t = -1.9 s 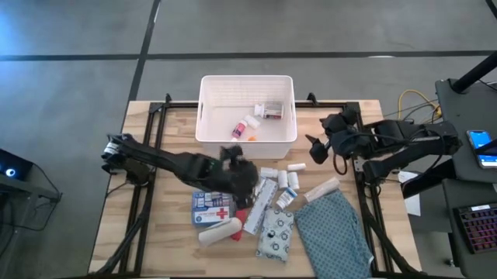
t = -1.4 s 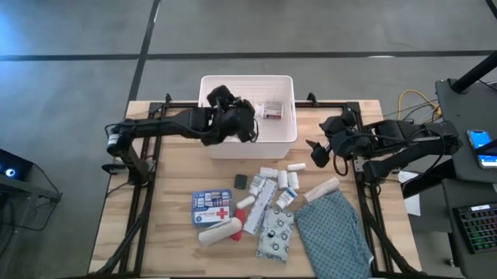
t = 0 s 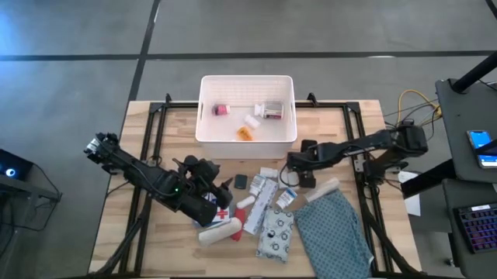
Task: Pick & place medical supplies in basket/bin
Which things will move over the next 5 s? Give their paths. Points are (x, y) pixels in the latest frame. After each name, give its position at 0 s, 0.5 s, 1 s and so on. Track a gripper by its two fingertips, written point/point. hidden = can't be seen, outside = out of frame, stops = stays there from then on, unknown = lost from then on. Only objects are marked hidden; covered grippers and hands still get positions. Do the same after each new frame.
slim white tube: (296, 167) (290, 159) (283, 151) (271, 125) (255, 125) (251, 134) stops
robot's left gripper: (220, 166)/(232, 177) (218, 166)/(229, 178) (217, 166)/(229, 178) (217, 170)/(228, 182) (218, 169)/(230, 180) (209, 152)/(221, 163) (205, 144)/(216, 157) (205, 152)/(216, 165) stops
robot's right gripper: (302, 172)/(302, 157) (300, 173)/(300, 166) (297, 175)/(297, 173) (272, 123)/(273, 121) (261, 118)/(268, 107) (279, 121)/(286, 106) (311, 167)/(313, 151) (321, 197)/(320, 182) (321, 195)/(321, 182) (318, 193)/(319, 185) (296, 184)/(298, 179)

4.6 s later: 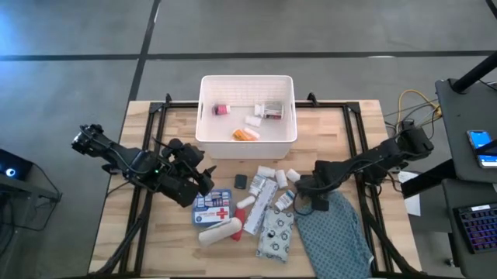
thick bandage roll: (220, 232) (220, 232) (220, 232) (221, 232) (223, 232) (226, 232) (227, 221) (225, 127) (226, 120) (226, 126) (226, 127)
robot's left gripper: (205, 152)/(216, 164) (205, 152)/(216, 164) (203, 161)/(214, 173) (207, 192)/(213, 205) (217, 218)/(217, 233) (229, 224)/(232, 239) (230, 219)/(232, 223) (228, 107)/(232, 111) (223, 74)/(233, 85) (211, 95)/(220, 111) (184, 93)/(192, 107)
robot's right gripper: (317, 192)/(318, 186) (288, 167)/(290, 162) (259, 115)/(265, 108) (264, 124)/(271, 106) (285, 147)/(292, 125) (286, 145)/(293, 124) (298, 138)/(305, 116) (320, 156)/(325, 135) (311, 179)/(320, 164) (290, 176)/(307, 175) (292, 177)/(300, 177)

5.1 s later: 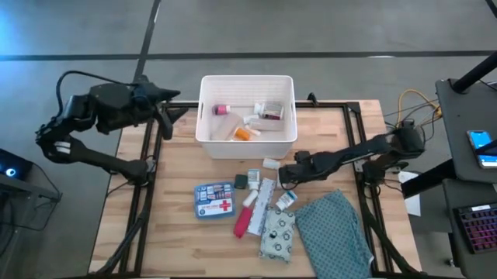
small white pill bottle: hidden (290, 101) (270, 133) (276, 139) (280, 138) (280, 138) (280, 138) (281, 138) (284, 137) stops
robot's left gripper: (181, 92)/(190, 106) (188, 114)/(195, 127) (227, 157)/(231, 168) (248, 172)/(258, 180) (251, 176)/(261, 183) (240, 169)/(251, 175) (244, 169)/(256, 172) (254, 173)/(257, 186) (261, 159)/(258, 171) (261, 163)/(255, 174) (252, 171)/(249, 182)
robot's right gripper: (291, 176)/(298, 175) (284, 109)/(295, 107) (293, 118)/(306, 108) (322, 116)/(338, 107) (332, 125)/(347, 116) (334, 125)/(349, 115) (333, 124)/(349, 114) (333, 125)/(349, 116) (332, 126)/(348, 118) stops

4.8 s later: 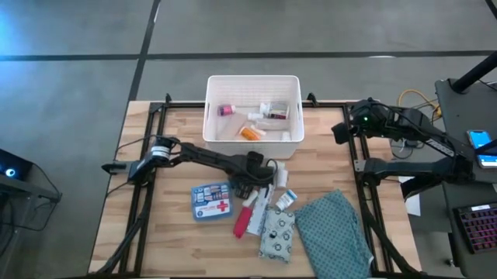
white plastic basket: (253, 116) (253, 116) (253, 116) (253, 116) (248, 116) (240, 116) (232, 116) stops
slim white tube: (259, 130) (259, 130) (259, 131) (259, 135) (255, 137) (248, 137) (241, 137) stops
thin wrapped gauze roll: (273, 124) (273, 124) (273, 124) (272, 126) (267, 126) (259, 127) (252, 127) stops
thick bandage roll: (232, 128) (232, 128) (232, 128) (231, 128) (226, 128) (219, 128) (212, 128) stops
small white pill bottle: (286, 138) (286, 138) (286, 138) (286, 138) (279, 138) (267, 138) (256, 138) stops
white bottle with printed label: hidden hidden (262, 98) (253, 114) (243, 124) (235, 126) (226, 127) stops
small white pill bottle: (276, 164) (276, 164) (276, 164) (276, 164) (276, 164) (276, 165) (276, 165) hidden hidden (283, 132) (274, 136)
pink bottle with white cap: (227, 110) (227, 110) hidden (227, 110) (223, 110) (217, 110) (210, 109) stops
orange pill bottle: (248, 134) (248, 134) (248, 134) (244, 136) (237, 138) (231, 138) (224, 139) stops
robot's left gripper: (254, 170)/(249, 182) (253, 171)/(251, 178) (266, 110)/(271, 118) (243, 91)/(252, 104) (214, 96)/(224, 110) (185, 98)/(198, 107) (173, 95)/(184, 104) (172, 94)/(184, 106) (176, 94)/(187, 106) (182, 95)/(194, 107) (192, 119)/(200, 130)
robot's right gripper: (332, 129)/(348, 123) (329, 130)/(344, 123) (322, 131)/(333, 123) (322, 147)/(334, 139) (293, 130)/(307, 129) (288, 150)/(299, 137) (277, 176)/(283, 159) (269, 172)/(275, 159) (272, 171)/(276, 163) (279, 136)/(285, 129) (249, 123)/(253, 117)

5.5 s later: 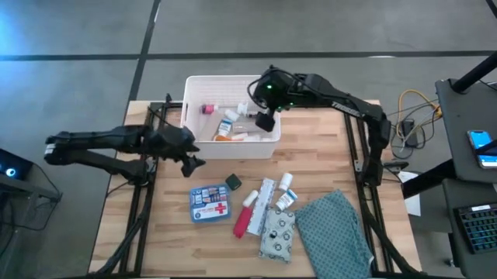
white plastic basket: (231, 116) (239, 116) (244, 117) stops
slim white tube: (240, 137) (246, 137) stops
thin wrapped gauze roll: (250, 127) (257, 127) (262, 129) stops
thick bandage roll: (210, 128) (218, 128) stops
small white pill bottle: (252, 139) (259, 142) (263, 143) stops
white bottle with printed label: (224, 128) (232, 128) (236, 129) stops
small white pill bottle: (266, 139) (273, 141) (277, 142) stops
small dark green box: (233, 182) (233, 182) (233, 182) (233, 182) hidden hidden hidden hidden hidden (232, 113) (235, 112)
orange pill bottle: (223, 139) (229, 139) (233, 140) (233, 140) (233, 140) (233, 140) (233, 140) hidden (233, 140) stops
robot's left gripper: (200, 150)/(206, 161) (214, 164)/(216, 178) (215, 167)/(214, 181) (235, 177)/(230, 188) (238, 181)/(232, 191) (238, 179)/(232, 190) (237, 180)/(233, 188) (249, 171)/(246, 179) (248, 95)/(252, 104) (236, 82)/(244, 97) (224, 111)/(233, 128)
robot's right gripper: (256, 116)/(263, 98) (280, 117)/(288, 97) (298, 122)/(308, 103) (306, 132)/(315, 114) (305, 133)/(315, 115) (305, 133)/(315, 115) (304, 132)/(315, 115) (304, 132)/(314, 114) (304, 133)/(314, 115) (314, 161)/(318, 140) (307, 180)/(299, 162)

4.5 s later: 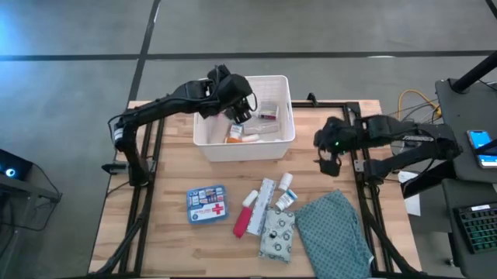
small white pill bottle: (286, 182) (286, 182) (286, 182) hidden hidden (273, 149) (258, 129) (254, 121) stops
robot's left gripper: (236, 82)/(244, 97) (224, 111)/(233, 128) (211, 133)/(222, 147) (210, 140)/(221, 154) (210, 140)/(221, 154) (212, 140)/(223, 154) (212, 143)/(223, 157) (212, 142)/(222, 156) (212, 142)/(222, 157) (212, 146)/(223, 159) (208, 155)/(217, 169)
robot's right gripper: (314, 161)/(318, 140) (307, 180)/(299, 162) (299, 187)/(287, 172) (289, 187)/(280, 176) (287, 182)/(285, 177) (275, 140)/(277, 130) (269, 99)/(278, 82) (305, 150)/(302, 130) (311, 186)/(305, 168) (298, 206)/(288, 187) (290, 208)/(281, 191)

